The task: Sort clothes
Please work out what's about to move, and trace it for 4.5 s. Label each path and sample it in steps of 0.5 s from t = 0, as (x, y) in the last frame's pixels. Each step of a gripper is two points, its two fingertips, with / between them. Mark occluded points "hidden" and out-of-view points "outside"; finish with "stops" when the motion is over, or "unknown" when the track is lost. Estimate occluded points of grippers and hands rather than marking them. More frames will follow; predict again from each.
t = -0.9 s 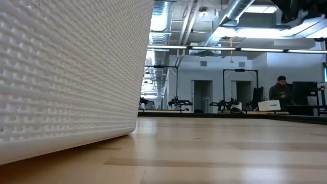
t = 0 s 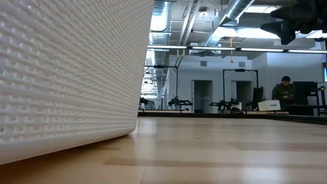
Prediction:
black robot gripper: (261, 28)/(270, 14) (261, 34)/(271, 21) (262, 38)/(272, 25) stops

